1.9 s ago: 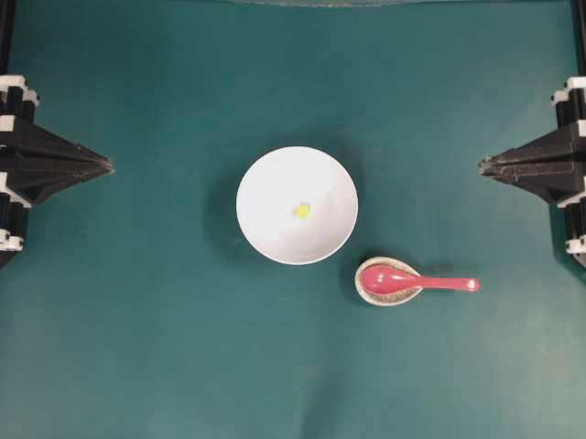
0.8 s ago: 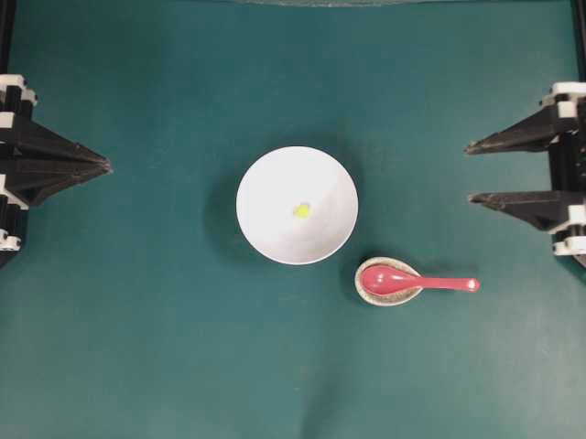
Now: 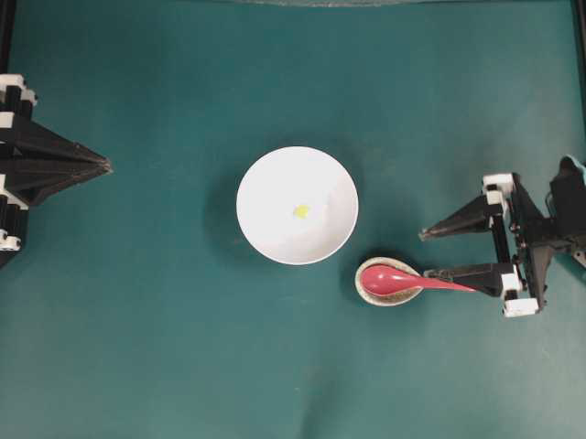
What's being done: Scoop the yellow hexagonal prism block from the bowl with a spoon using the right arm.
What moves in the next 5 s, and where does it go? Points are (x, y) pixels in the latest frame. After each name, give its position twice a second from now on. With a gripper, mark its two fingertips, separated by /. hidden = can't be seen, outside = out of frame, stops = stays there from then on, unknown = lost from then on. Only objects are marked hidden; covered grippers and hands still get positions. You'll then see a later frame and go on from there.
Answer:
robot's right gripper: (439, 282)/(430, 222) (432, 302)/(429, 245) (431, 309)/(430, 254) (431, 306)/(431, 252) (432, 305)/(432, 254) (433, 302)/(433, 257) (434, 295)/(434, 262) (437, 294)/(437, 264) (440, 304)/(439, 261) (440, 297)/(441, 255) (440, 297)/(441, 255)

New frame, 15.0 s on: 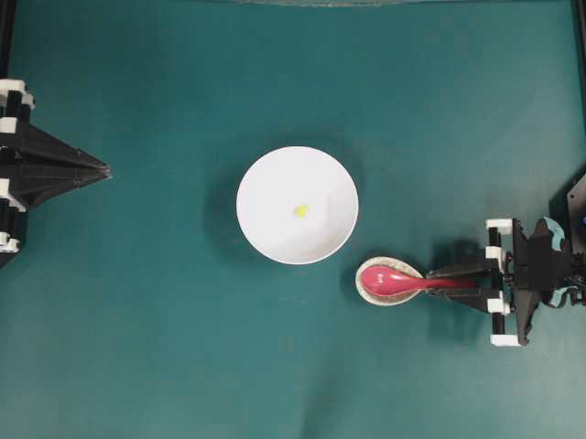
red spoon: (418, 282) (422, 271) (421, 253) (414, 228) (393, 221) (374, 208) (345, 200) (343, 204) (342, 207) (340, 209) (331, 207)
robot's right gripper: (438, 296)/(438, 264) (442, 287)/(442, 255) (441, 271)/(442, 238) (436, 246)/(438, 212) (416, 233)/(416, 199) (400, 217)/(399, 184) (371, 208)/(370, 177) (359, 208)/(360, 179) (363, 213)/(366, 184) (360, 218)/(363, 189) (352, 220)/(355, 191)

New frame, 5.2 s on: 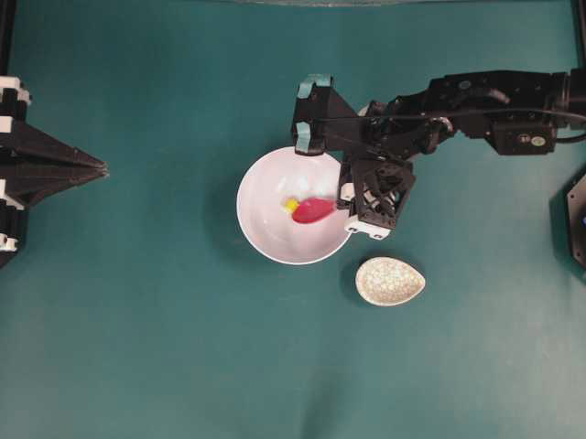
red spoon: (327, 206) (308, 204) (301, 201) (299, 201) (307, 200) (330, 204) (340, 212) (334, 212) (333, 213) (332, 215) (321, 213)
yellow hexagonal block: (291, 205) (273, 195) (268, 184) (287, 201) (297, 213) (297, 213) (297, 213) (297, 213) (297, 213) (295, 212) (287, 207)
robot's right gripper: (343, 217)/(347, 188) (319, 212)/(323, 183) (319, 215)/(324, 186) (316, 215)/(321, 186) (320, 209)/(324, 177) (357, 221)/(358, 189) (359, 224)/(361, 193) (358, 223)/(362, 192) (356, 224)/(361, 194) (356, 228)/(361, 198) (341, 227)/(346, 197)

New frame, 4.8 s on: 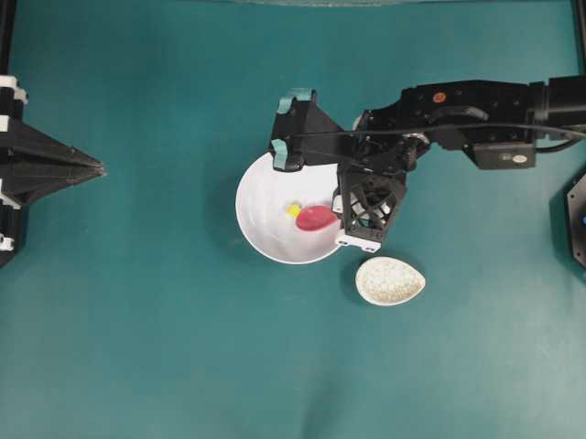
red spoon: (328, 215) (312, 210) (298, 207) (295, 208) (302, 206) (328, 202) (345, 205) (337, 206) (336, 211) (334, 213) (331, 213)
yellow hexagonal block: (293, 210) (279, 201) (273, 197) (305, 215) (305, 215) (305, 215) (305, 214) (305, 214) (305, 214) (304, 213) (300, 211)
robot's right gripper: (349, 227)/(354, 197) (329, 224)/(334, 195) (313, 216)/(318, 187) (312, 221)/(318, 192) (314, 215)/(318, 184) (345, 212)/(349, 181) (363, 218)/(369, 186) (361, 219)/(366, 187) (360, 223)/(365, 192) (359, 226)/(364, 195) (348, 226)/(353, 195)

